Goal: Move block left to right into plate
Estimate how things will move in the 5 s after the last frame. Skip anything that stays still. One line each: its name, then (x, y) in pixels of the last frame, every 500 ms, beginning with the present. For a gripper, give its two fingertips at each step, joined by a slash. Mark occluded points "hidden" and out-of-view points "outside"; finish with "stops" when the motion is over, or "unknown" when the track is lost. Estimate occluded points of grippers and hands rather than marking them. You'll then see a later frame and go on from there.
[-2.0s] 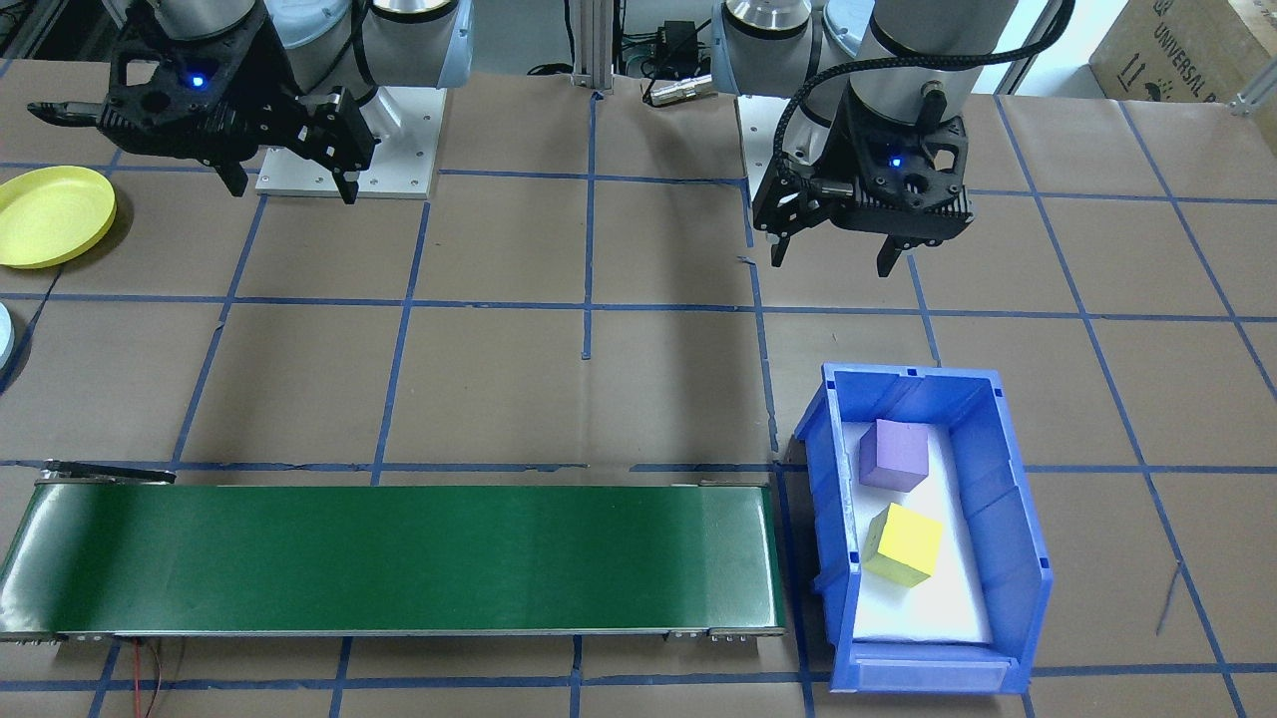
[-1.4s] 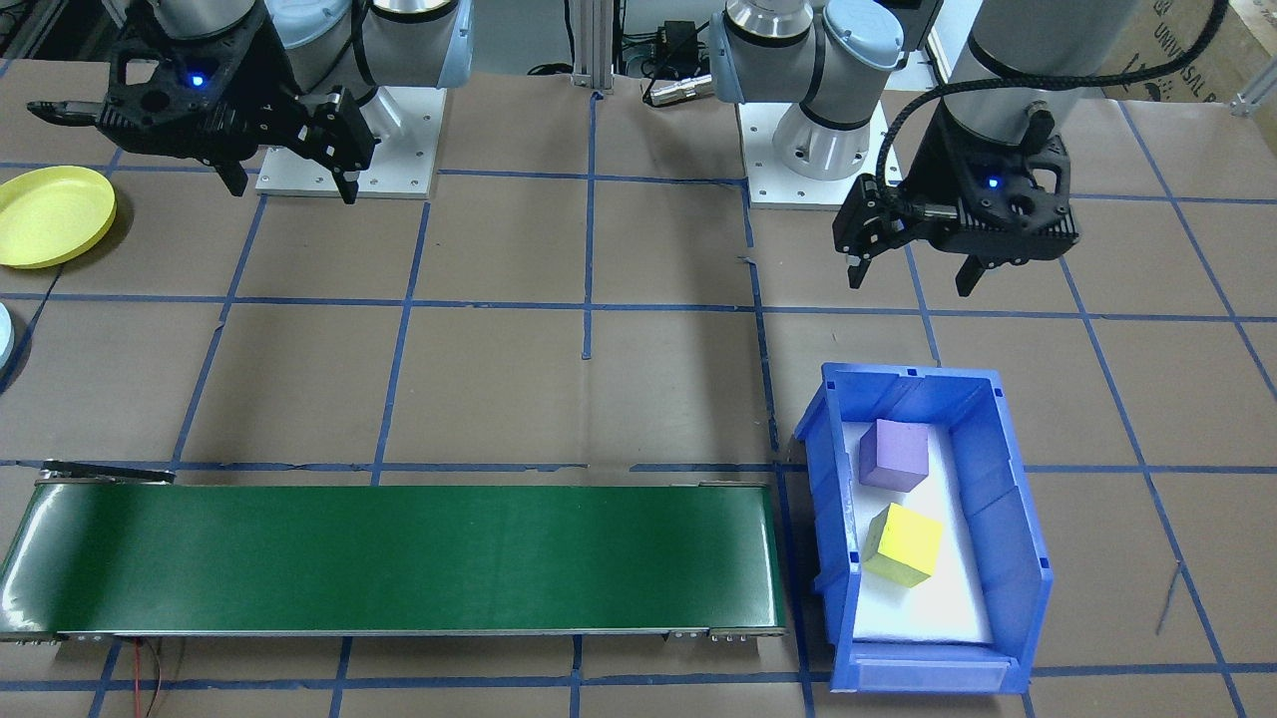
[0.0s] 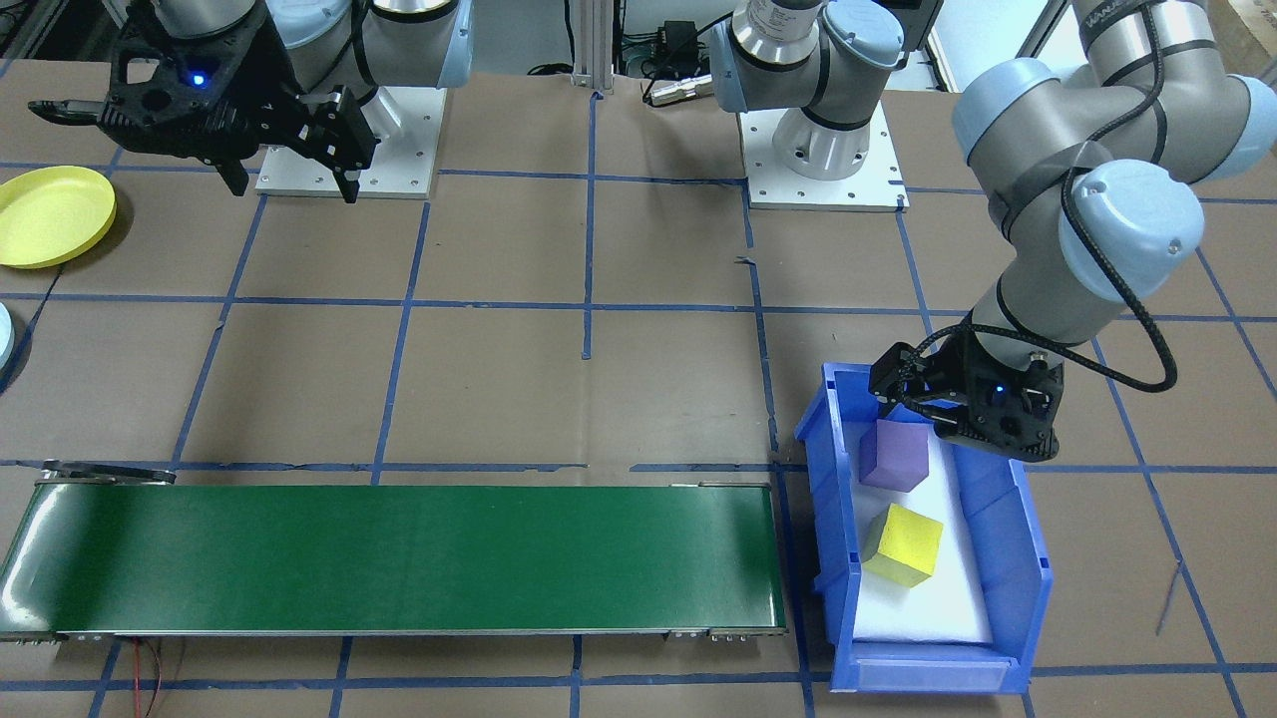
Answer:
purple block: (894, 455) (894, 455) (894, 455) (895, 450) (900, 420) (906, 389) (883, 381) (789, 429) (694, 477) (638, 511) (631, 526)
right gripper: (882, 415)/(986, 455) (875, 434)/(967, 467) (868, 454)/(948, 480) (863, 465)/(933, 485) (868, 428)/(938, 447) (874, 391)/(944, 408) (852, 378)/(920, 394) (761, 421)/(823, 438) (670, 465)/(726, 483) (638, 491)/(699, 510) (682, 492)/(765, 512)

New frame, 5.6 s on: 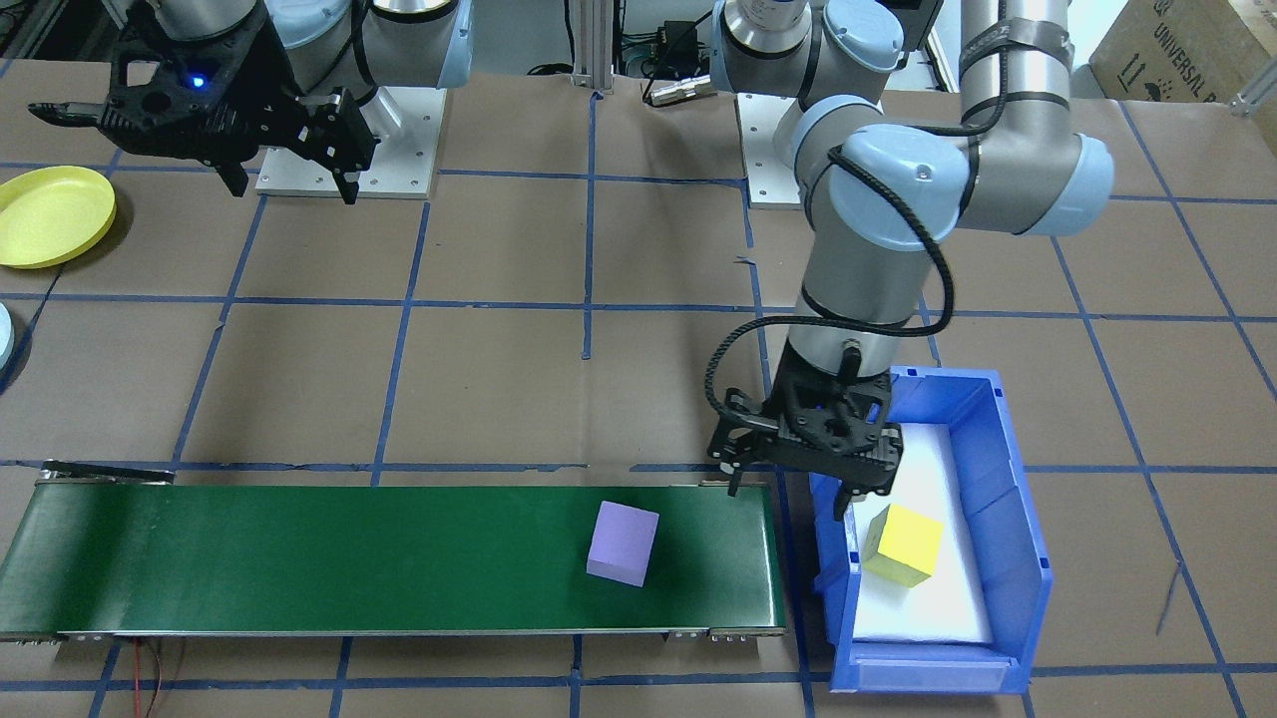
purple block: (623, 543) (589, 543) (554, 543) (521, 543) (488, 544) (456, 544) (424, 544) (392, 544) (359, 544) (327, 544) (294, 544)
yellow block: (902, 544) (902, 544) (902, 544) (902, 544) (902, 544) (902, 544) (902, 544) (907, 551) (914, 560) (859, 543) (805, 535)
left gripper: (237, 195)/(349, 201) (237, 195)/(349, 201) (237, 195)/(349, 201) (236, 195)/(348, 201) (234, 194)/(346, 201) (234, 194)/(346, 201) (235, 195)/(347, 201) (164, 255)/(298, 254) (64, 339)/(229, 327) (59, 473)/(245, 443) (59, 573)/(256, 530)
right gripper: (732, 493)/(840, 515) (799, 515)/(904, 543) (867, 538)/(967, 570) (884, 544)/(981, 577) (882, 543)/(975, 575) (877, 535)/(967, 569) (870, 524)/(957, 561) (878, 529)/(955, 563) (892, 541)/(956, 568) (841, 513)/(906, 538) (796, 492)/(866, 518)

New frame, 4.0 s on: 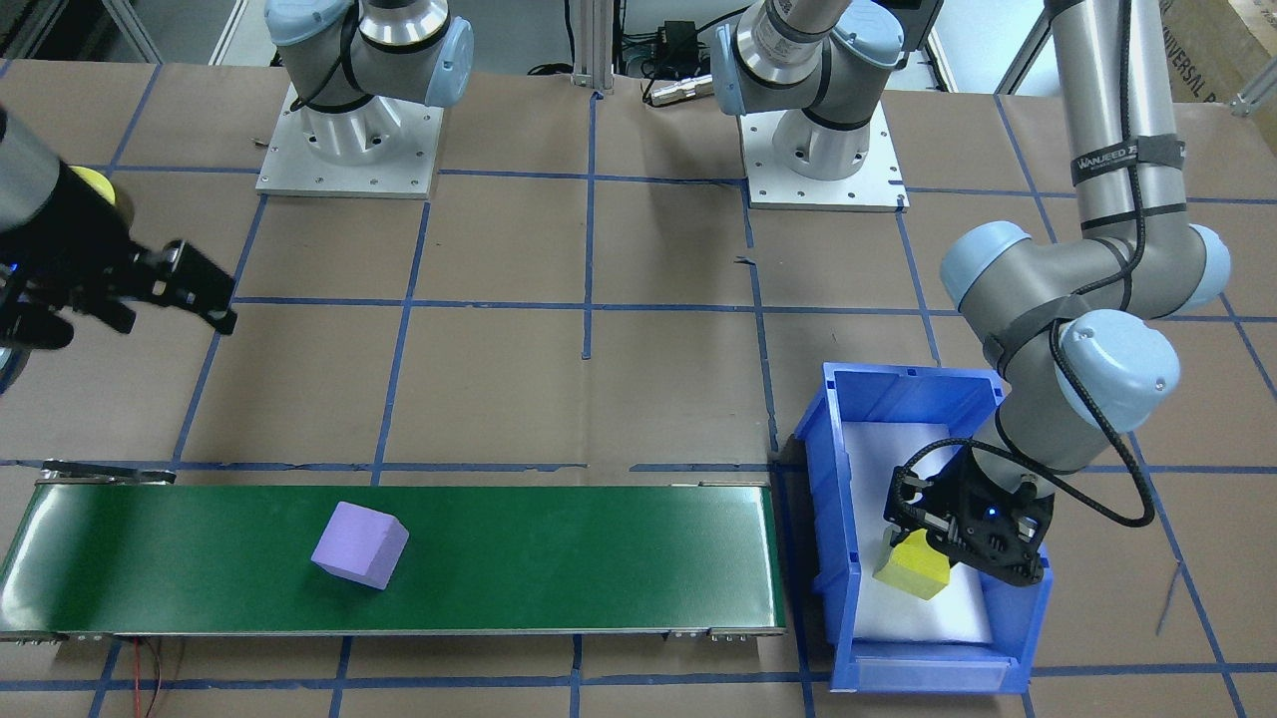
purple block: (359, 544) (327, 544) (294, 544) (263, 544) (231, 544) (134, 493) (64, 457) hidden hidden hidden hidden
yellow block: (914, 560) (859, 543) (805, 535) (751, 550) (696, 564) (666, 564) (636, 564) (604, 564) (572, 564) (539, 564) (506, 564)
left gripper: (64, 339)/(229, 327) (59, 473)/(245, 443) (59, 573)/(256, 530) (72, 589)/(259, 543) (84, 604)/(261, 556) (37, 524)/(167, 497) (4, 467)/(100, 455) outside outside outside outside
right gripper: (892, 541)/(956, 568) (841, 513)/(906, 538) (796, 492)/(866, 518) (766, 488)/(850, 523) (736, 485)/(834, 529) (787, 384)/(889, 416) (824, 310)/(928, 334) stops

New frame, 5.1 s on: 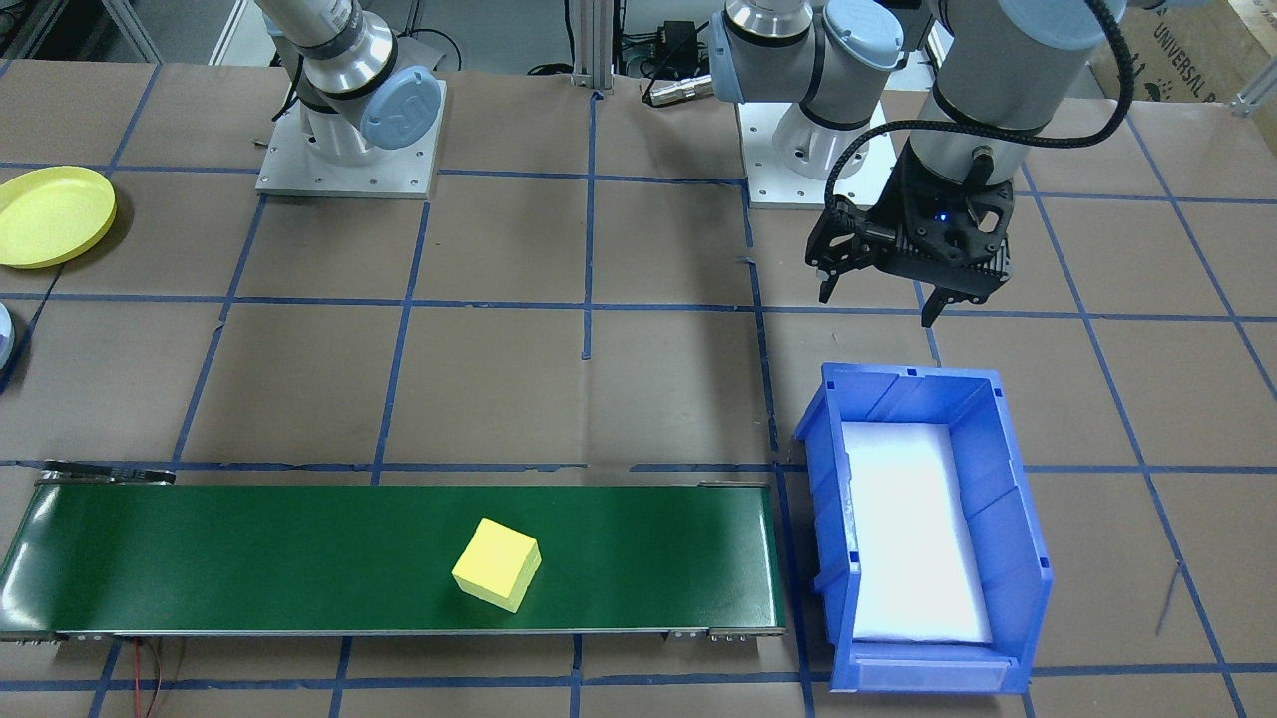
yellow block: (497, 564) (463, 564) (429, 564) (396, 564) (363, 565) (329, 565) (295, 566) (260, 566) (225, 566) (179, 560) (102, 511)
left gripper: outside outside (124, 495)/(297, 485) (130, 505)/(305, 492) (132, 521)/(311, 504) (120, 542)/(301, 525) (107, 562)/(292, 545) (93, 577)/(273, 558) (78, 589)/(249, 568) (51, 590)/(206, 568) (20, 578)/(158, 556)

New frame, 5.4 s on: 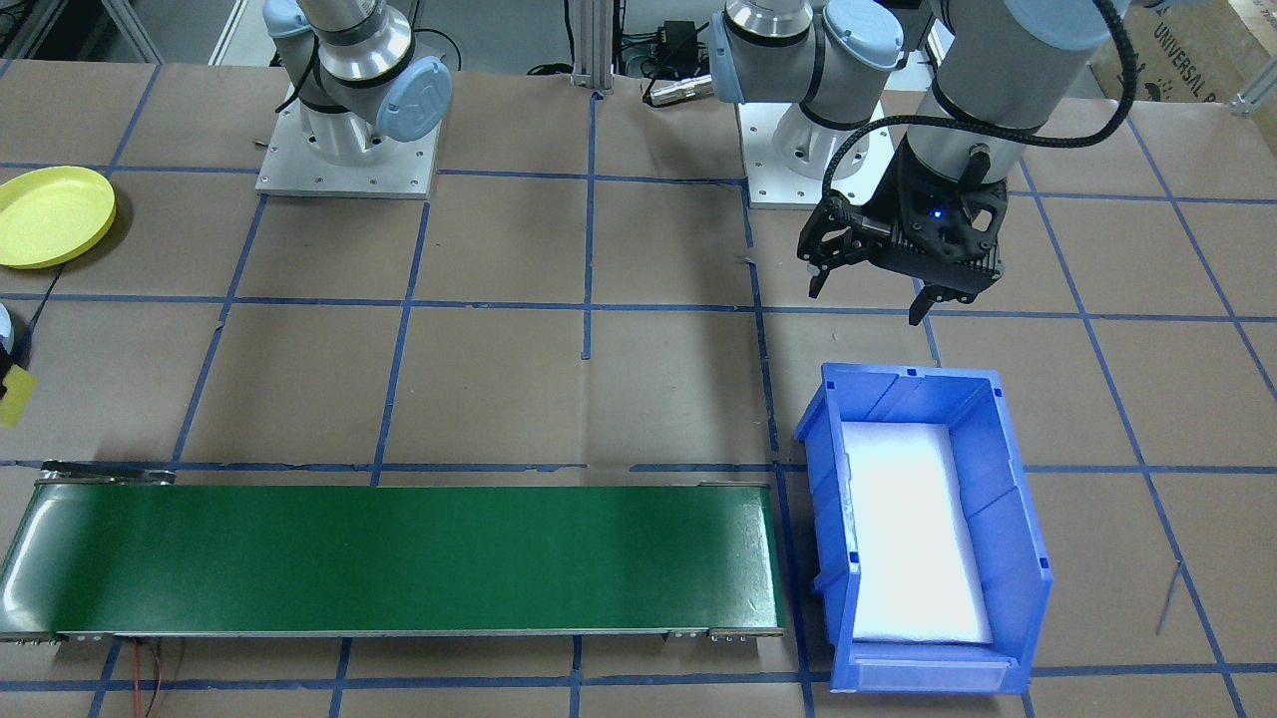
yellow block: (2, 393) (1, 252) (14, 193) (39, 195) (64, 197) stops
left gripper: outside outside outside outside (0, 243)/(24, 233) (21, 268)/(141, 265) (180, 168)/(298, 171) (258, 152)/(373, 153) (280, 178)/(395, 177) (264, 209)/(374, 211) (263, 212)/(371, 214)
right gripper: (812, 297)/(912, 325) (812, 297)/(912, 325) (813, 297)/(913, 325) (815, 297)/(914, 324) (816, 297)/(916, 323) (816, 297)/(918, 325) (819, 297)/(921, 325) (820, 288)/(922, 314) (825, 278)/(928, 298) (842, 272)/(951, 282) (790, 265)/(898, 276)

